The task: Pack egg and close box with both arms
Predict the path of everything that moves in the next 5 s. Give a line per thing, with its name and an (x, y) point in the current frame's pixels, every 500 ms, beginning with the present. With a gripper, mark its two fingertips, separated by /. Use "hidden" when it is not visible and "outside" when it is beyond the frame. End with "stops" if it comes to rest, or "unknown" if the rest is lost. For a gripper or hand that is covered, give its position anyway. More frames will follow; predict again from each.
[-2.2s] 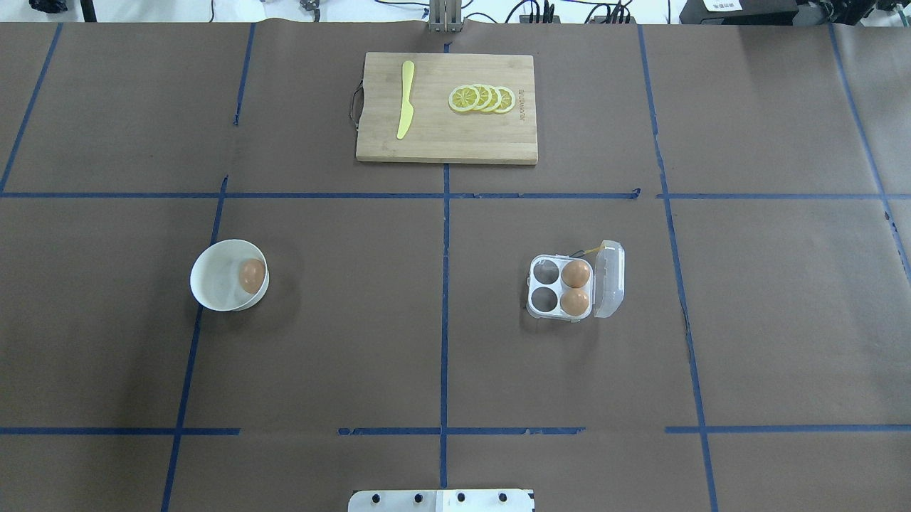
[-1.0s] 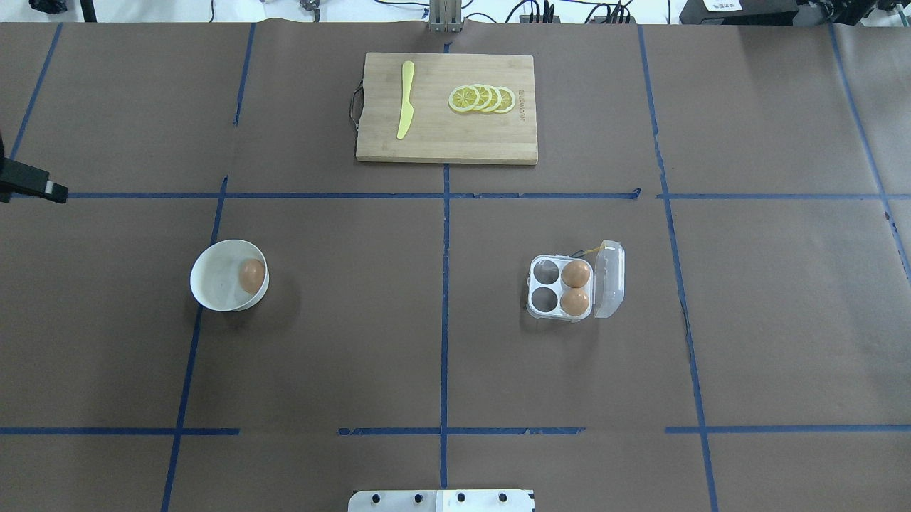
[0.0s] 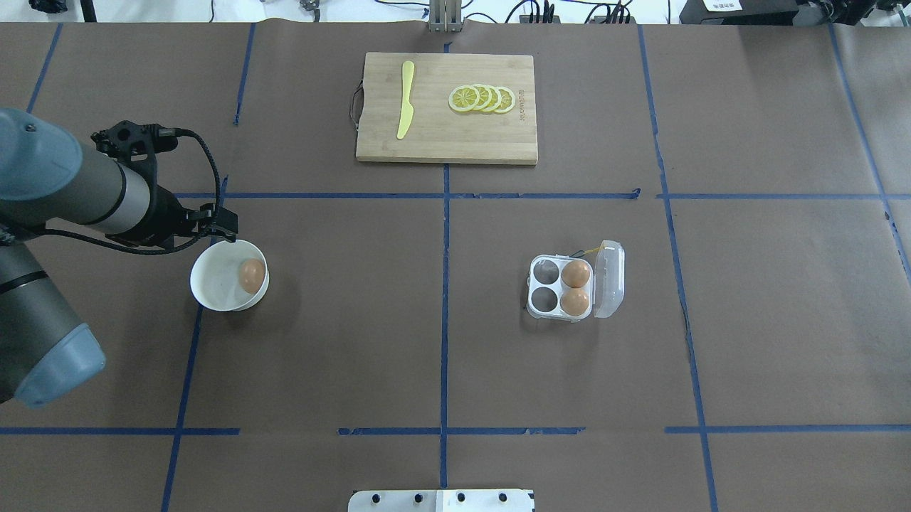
brown egg: (252, 274) (252, 274) (252, 274) (250, 278) (248, 280) (245, 282) (242, 282) (241, 282) (241, 281) (235, 274) (232, 253)
robot's left gripper: (174, 243)/(231, 237) (198, 265)/(252, 258) (198, 270)/(250, 264) (206, 277)/(257, 272) (209, 279)/(258, 274) (213, 282)/(259, 277) (218, 282)/(259, 278) (221, 281)/(258, 278) (226, 280)/(256, 278) (222, 268)/(250, 265) (212, 234)/(242, 229)

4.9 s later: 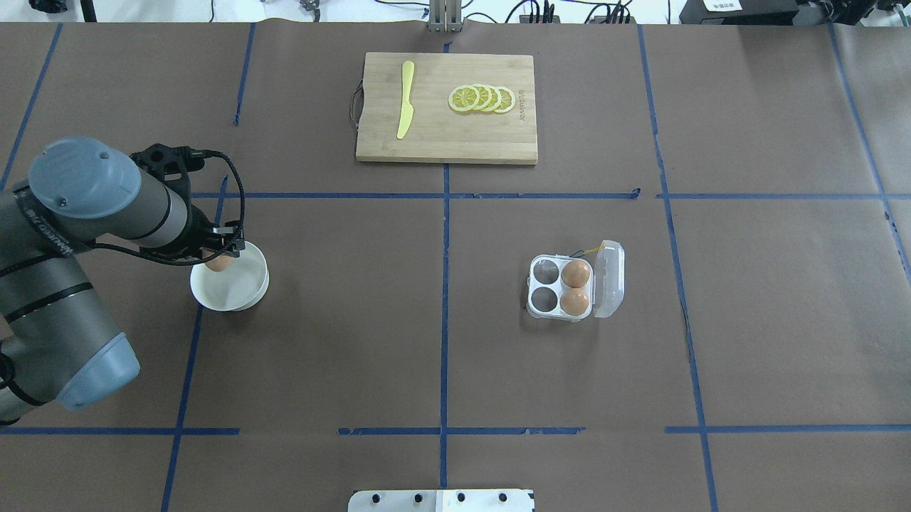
brown egg: (218, 259) (326, 212) (411, 230) (493, 254) (541, 279) (544, 299) stops
robot's left gripper: (205, 239)/(235, 234) (309, 206)/(337, 198) (440, 244)/(466, 239) (519, 274)/(545, 273) (531, 276)/(557, 276) (529, 275)/(574, 272) (507, 251)/(559, 246) (417, 224)/(470, 219) (300, 142)/(358, 141) (151, 75)/(213, 88) (80, 55)/(142, 74)
robot's right gripper: outside outside outside outside outside outside outside (847, 159)/(898, 171) (746, 215)/(772, 222) (700, 267)/(700, 267) (608, 284)/(608, 284)

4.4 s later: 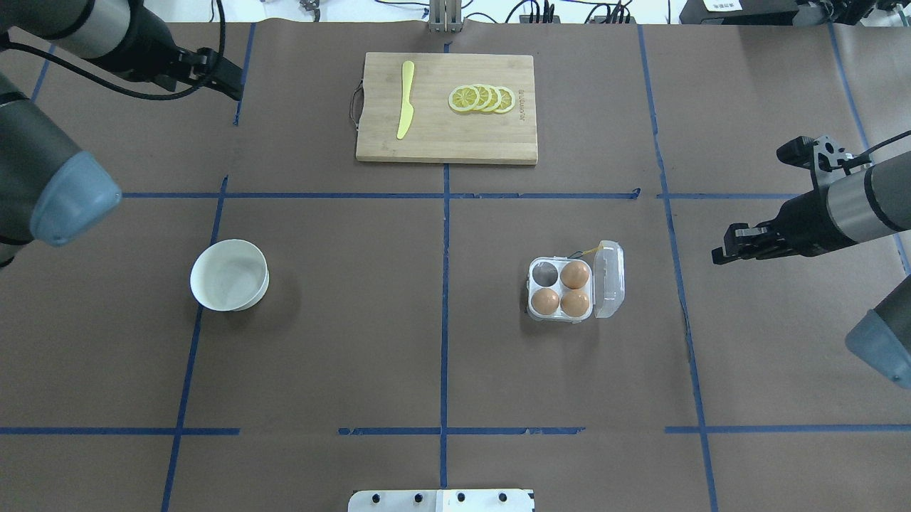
robot's left gripper: (178, 85)/(239, 94) (91, 57)/(153, 76) (61, 60)/(122, 80) (17, 69)/(78, 90) outside outside outside outside stops
robot's right gripper: (714, 259)/(715, 259) (631, 283)/(631, 283) (538, 274)/(538, 274) (513, 252)/(514, 252) (573, 184)/(610, 190) (724, 169)/(780, 164) (904, 187)/outside outside outside stops

